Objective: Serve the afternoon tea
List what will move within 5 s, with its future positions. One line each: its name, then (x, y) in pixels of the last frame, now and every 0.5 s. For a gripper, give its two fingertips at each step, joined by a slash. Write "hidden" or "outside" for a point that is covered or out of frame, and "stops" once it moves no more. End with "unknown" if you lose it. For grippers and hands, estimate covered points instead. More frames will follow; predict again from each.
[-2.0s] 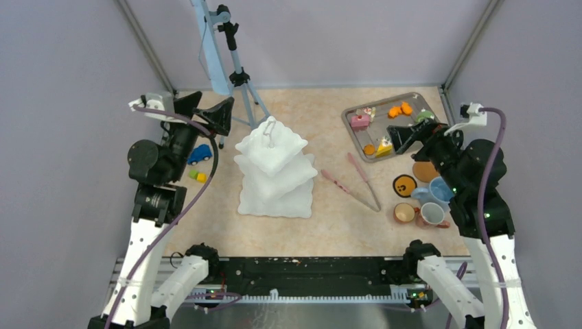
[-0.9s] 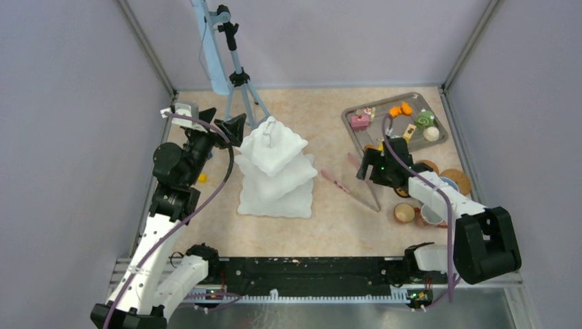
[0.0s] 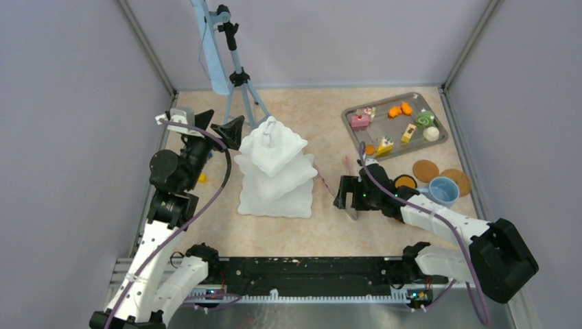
pink-tipped tongs: (341, 187) (340, 187) (340, 188) (333, 195) (331, 198) (330, 199) (328, 200) (328, 196) (335, 189) stops
robot's left gripper: (213, 110)/(241, 115) (213, 112)/(242, 117) (215, 114)/(244, 120) (218, 115)/(246, 122) (219, 115)/(248, 123) (222, 116)/(250, 124) (225, 116)/(252, 124) stops
robot's right gripper: (335, 202)/(358, 203) (330, 193)/(354, 188) (330, 199)/(355, 193) (336, 191)/(360, 189) (330, 205)/(353, 197) (326, 204)/(347, 195) (321, 213)/(342, 203) (313, 206)/(335, 199) (332, 199)/(353, 199) (330, 198)/(354, 193) (323, 195)/(346, 187)

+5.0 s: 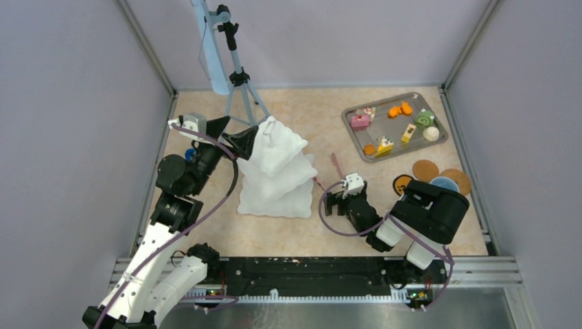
pink-tipped tongs: (335, 185) (333, 185) (348, 169) (381, 150) (391, 151) (388, 150) (387, 149) (387, 148) (388, 147) (389, 145) (371, 156)
yellow cake wedge: (385, 146) (385, 146) (385, 146) hidden (385, 146) hidden hidden hidden hidden hidden (359, 146)
robot's right gripper: (323, 195)/(347, 187) (328, 193)/(343, 189) (345, 177)/(358, 177) (383, 148)/(397, 152) (387, 158)/(400, 160) (384, 158)/(399, 161) (383, 158)/(397, 160) (385, 155)/(397, 158) (383, 155)/(397, 157) (388, 155)/(394, 156) (363, 168)/(370, 167)

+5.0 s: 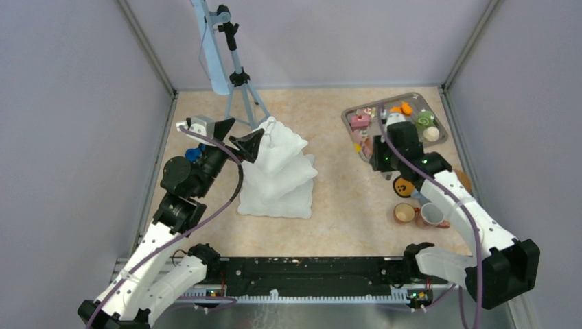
pink-tipped tongs: (373, 155) (336, 179) (322, 176) (311, 174) (323, 177) (357, 170) (377, 141) (376, 133) (374, 132) (364, 136) (343, 139)
yellow cake wedge: (360, 145) (319, 172) hidden hidden hidden hidden hidden hidden hidden hidden hidden
robot's right gripper: (372, 161)/(378, 160) (337, 187)/(342, 184) (322, 181)/(327, 178) (313, 185)/(322, 178) (319, 186)/(329, 179) (350, 183)/(361, 181) (375, 146)/(386, 150) (376, 137)/(386, 142) (374, 134)/(385, 140) (360, 131)/(372, 136) (359, 128)/(372, 134)

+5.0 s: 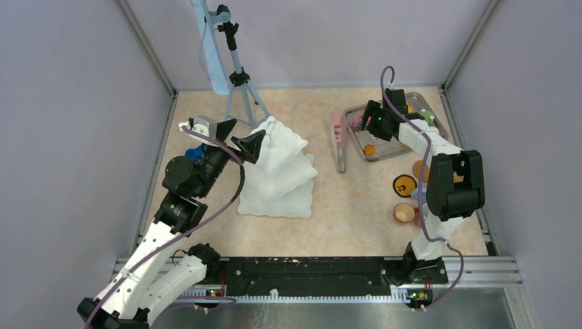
pink-tipped tongs: (339, 139) (321, 147) (321, 147) (321, 147) (325, 147) (341, 140) (404, 145) (404, 143) (407, 142) (394, 153) (355, 186)
yellow rectangular cake: hidden (409, 133) (409, 133) (409, 133) (409, 133) (409, 133) hidden hidden hidden hidden (341, 164)
robot's right gripper: (357, 129)/(373, 135) (331, 153)/(351, 153) (318, 159)/(336, 153) (315, 155)/(332, 148) (323, 154)/(333, 151) (353, 141)/(365, 142) (399, 147)/(412, 152) (400, 149)/(413, 155) (399, 149)/(409, 153) (395, 146)/(404, 148) (351, 203)/(359, 202)

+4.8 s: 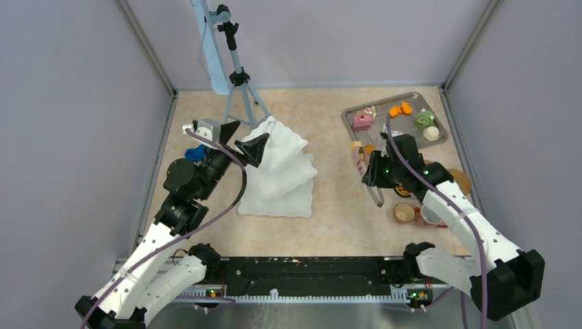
pink-tipped tongs: (367, 174) (333, 207) (309, 217) (295, 213) (289, 209) (292, 211) (311, 219) (362, 186) (409, 137) (416, 122) (415, 123)
yellow rectangular cake: (357, 150) (314, 188) hidden hidden (260, 197) stops
robot's left gripper: (239, 122)/(267, 133) (239, 122)/(267, 133) (239, 122)/(267, 133) (241, 122)/(268, 134) (242, 122)/(269, 134) (242, 122)/(269, 134) (243, 123)/(270, 134) (243, 123)/(270, 134) (243, 123)/(269, 135) (250, 126)/(276, 139) (250, 127)/(277, 141)
robot's right gripper: (364, 180)/(372, 180) (338, 220)/(345, 217) (307, 222)/(312, 216) (290, 214)/(295, 208) (289, 215)/(296, 207) (290, 217)/(297, 208) (312, 227)/(320, 220) (360, 193)/(370, 194) (407, 134)/(416, 141) (413, 116)/(421, 125) (422, 121)/(436, 129)

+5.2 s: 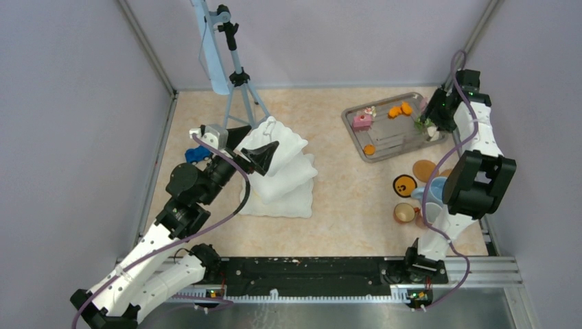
pink-tipped tongs: (416, 124) (415, 126) (414, 127) (414, 128) (407, 127) (358, 142) (327, 155) (319, 157) (310, 159) (310, 160) (323, 160)
green roll cake: (423, 123) (422, 124) (422, 123) (421, 123) (394, 142) (348, 121) (307, 136) hidden hidden hidden hidden
robot's right gripper: (422, 122)/(436, 129) (421, 125)/(436, 131) (418, 127)/(434, 131) (420, 128)/(431, 131) (407, 126)/(418, 128) (355, 148)/(364, 146) (325, 159)/(333, 154) (309, 161)/(316, 155) (304, 164)/(311, 157) (300, 163)/(310, 154) (308, 164)/(320, 155)

